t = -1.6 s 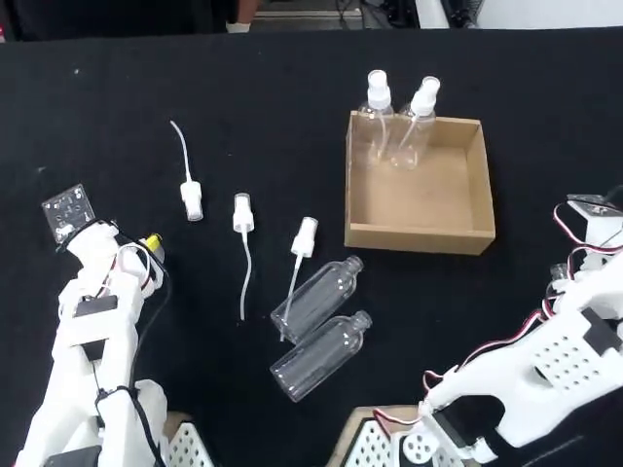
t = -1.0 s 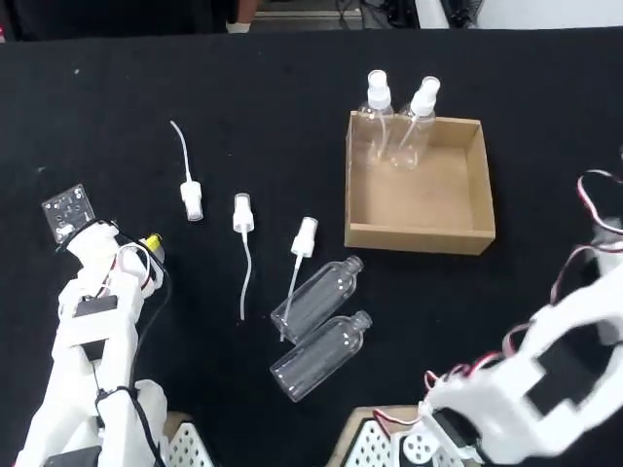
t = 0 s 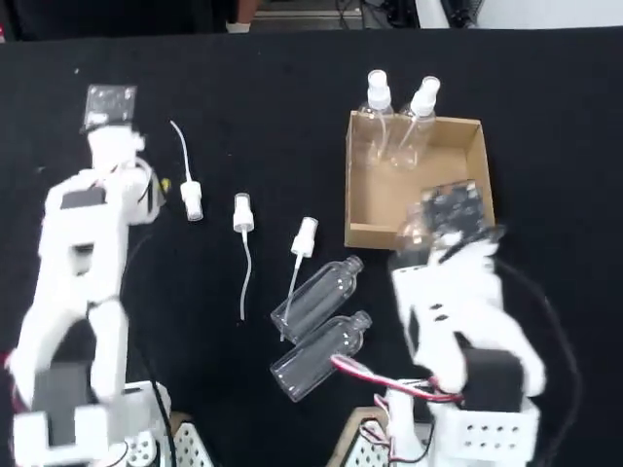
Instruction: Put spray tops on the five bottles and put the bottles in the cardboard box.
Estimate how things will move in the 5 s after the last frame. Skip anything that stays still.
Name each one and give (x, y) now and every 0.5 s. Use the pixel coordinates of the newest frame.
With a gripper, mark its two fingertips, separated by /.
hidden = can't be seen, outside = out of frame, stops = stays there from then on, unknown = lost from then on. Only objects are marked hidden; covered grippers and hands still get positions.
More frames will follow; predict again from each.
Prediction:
white spray top: (189, 185) (185, 185) (163, 196) (136, 226) (129, 242) stops
clear plastic bottle: (419, 236) (384, 250) (363, 258) stops
left gripper: (168, 181)/(159, 179) (180, 161)/(169, 160) (158, 156)/(146, 158) (103, 189)/(89, 194) (87, 204)/(67, 203) (125, 235)/(112, 220) (157, 261)/(147, 233) (162, 264)/(148, 232) (157, 253)/(148, 231) (151, 251)/(146, 230) (148, 260)/(142, 230)
right gripper: (394, 251)/(438, 229) (363, 261)/(403, 236) (344, 267)/(382, 240) stops

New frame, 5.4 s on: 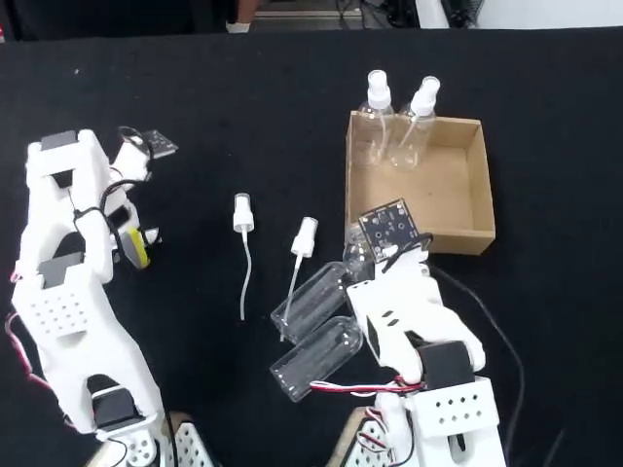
white spray top: (126, 241) (129, 239) (139, 234) (157, 239) (161, 239) (156, 226) (138, 205) (113, 153) (124, 103) (158, 98) (192, 92)
clear plastic bottle: (363, 258) (363, 258) (363, 258) (363, 258) (363, 258) (363, 258) (348, 257) (299, 251) (259, 245) stops
left gripper: (146, 268)/(139, 230) (150, 256)/(143, 226) (156, 245)/(150, 224) (182, 236)/(162, 223) (189, 236)/(168, 223) (182, 220)/(164, 208) (167, 185)/(147, 176) (145, 117)/(115, 110) (152, 68)/(110, 64) (188, 62)/(140, 63) (224, 57)/(169, 62)
right gripper: (344, 267)/(382, 240) (344, 267)/(382, 240) (344, 267)/(382, 240) (344, 267)/(382, 240) (344, 267)/(382, 240) (344, 267)/(382, 240) (328, 265)/(366, 238) (273, 257)/(313, 225) (225, 249)/(267, 212) stops

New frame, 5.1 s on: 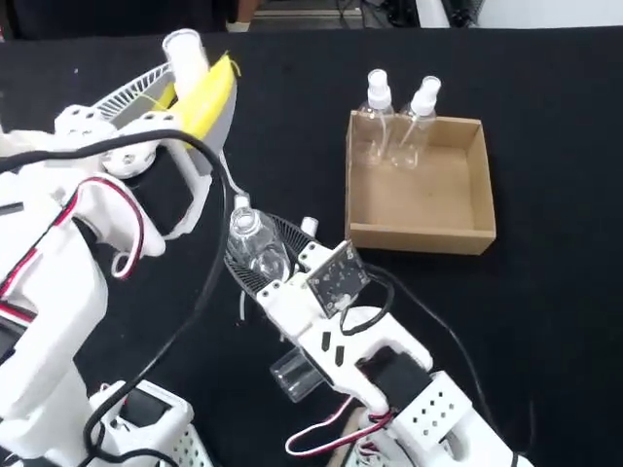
white spray top: (199, 91) (218, 107) (237, 136) (243, 187) (248, 213) (387, 172) (512, 158) hidden hidden hidden hidden
clear plastic bottle: (259, 247) (258, 247) (258, 247) (257, 247) (262, 247) (386, 223) (523, 210) (582, 209) (607, 215) (609, 227) (611, 238)
left gripper: (231, 55)/(175, 62) (247, 77)/(201, 81) (265, 116)/(225, 117) (294, 157)/(228, 161) (246, 145)/(168, 135) (162, 153)/(108, 163) (181, 191)/(158, 197) (205, 216)/(189, 222) (215, 226)/(202, 232) stops
right gripper: (224, 252)/(266, 214) (224, 252)/(266, 214) (224, 252)/(266, 214) (224, 253)/(266, 216) (229, 249)/(272, 213) (355, 211)/(410, 193) (496, 191)/(550, 194) (562, 193)/(601, 203) (593, 199)/(621, 215) (599, 209)/(621, 229) (603, 217)/(621, 241)

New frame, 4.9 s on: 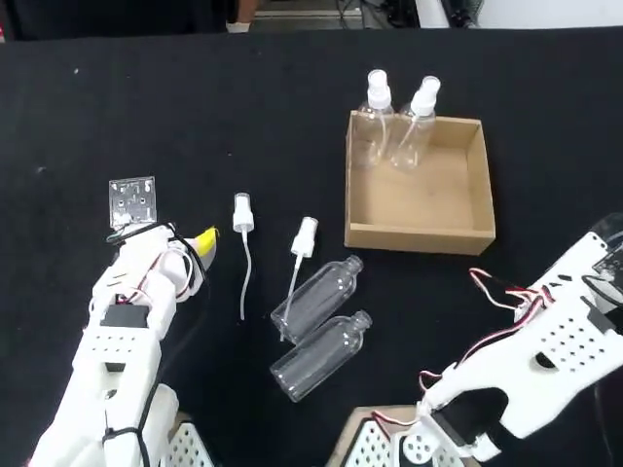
clear plastic bottle: (611, 236) (610, 242) (608, 248) (612, 245) (619, 239) hidden (615, 226) (614, 228) (615, 226) stops
right gripper: (604, 216)/(621, 240) (601, 222)/(621, 246) (599, 227)/(621, 251) (603, 225)/(621, 250) (610, 219)/(621, 245) (618, 210)/(621, 238) (611, 206)/(621, 232) (605, 208)/(621, 233) (609, 205)/(621, 230) stops

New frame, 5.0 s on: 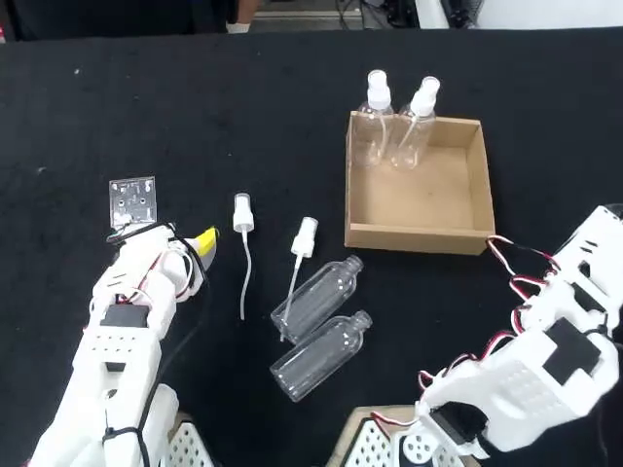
white spray top: hidden hidden hidden hidden (525, 89) (494, 103) (474, 111) (473, 112) (474, 113) (479, 112) (482, 106)
clear plastic bottle: (617, 224) (617, 224) (617, 224) (617, 175) (502, 126) (475, 139) (457, 146) (456, 147) (455, 146) (458, 142) (459, 136)
right gripper: (612, 203)/(621, 229) (612, 203)/(621, 229) (611, 198)/(621, 229) (610, 149)/(621, 173) (479, 97)/(531, 113) (456, 115)/(502, 128) (438, 125)/(483, 136) (437, 125)/(482, 137) (437, 124)/(481, 138) (442, 118)/(484, 135) (444, 111)/(486, 129)

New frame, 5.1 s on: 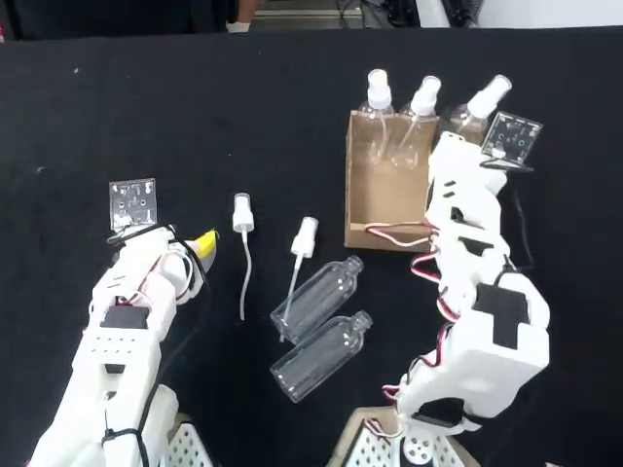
right gripper: (444, 110)/(486, 127) (444, 111)/(486, 128) (444, 110)/(485, 127) (443, 108)/(485, 126) (443, 107)/(485, 125) (441, 111)/(483, 127) (441, 111)/(483, 127) (441, 111)/(487, 129) (440, 111)/(492, 131) (441, 117)/(493, 136) (441, 125)/(495, 141)

